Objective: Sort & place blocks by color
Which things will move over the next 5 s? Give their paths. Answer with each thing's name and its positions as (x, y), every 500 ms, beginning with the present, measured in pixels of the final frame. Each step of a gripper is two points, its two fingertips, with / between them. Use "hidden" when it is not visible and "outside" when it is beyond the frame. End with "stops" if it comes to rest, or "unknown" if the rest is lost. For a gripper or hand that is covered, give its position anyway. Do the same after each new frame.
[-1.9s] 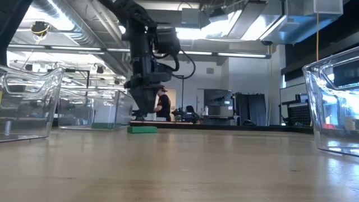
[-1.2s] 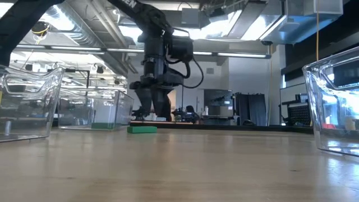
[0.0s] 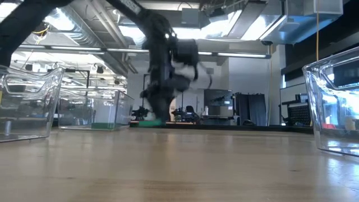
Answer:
green rectangular block: (151, 123) (197, 21) hidden hidden hidden (108, 48) (103, 93) (102, 116) (102, 118) (102, 119) (102, 121)
robot's left gripper: (158, 124)/(160, 124) (200, 14)/(202, 9) outside outside outside (123, 38)/(121, 37) (108, 93)/(102, 93) (104, 115)/(98, 115) (113, 114)/(102, 115) (135, 78)/(131, 81) outside

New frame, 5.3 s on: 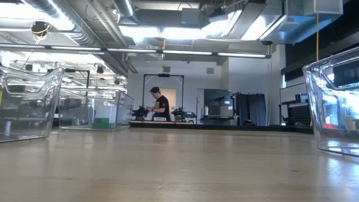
robot's left gripper: outside outside (85, 1)/(85, 1) (92, 43)/(92, 43) stops
robot's right gripper: outside outside outside outside outside (309, 9)/(309, 9) (288, 44)/(287, 45) stops

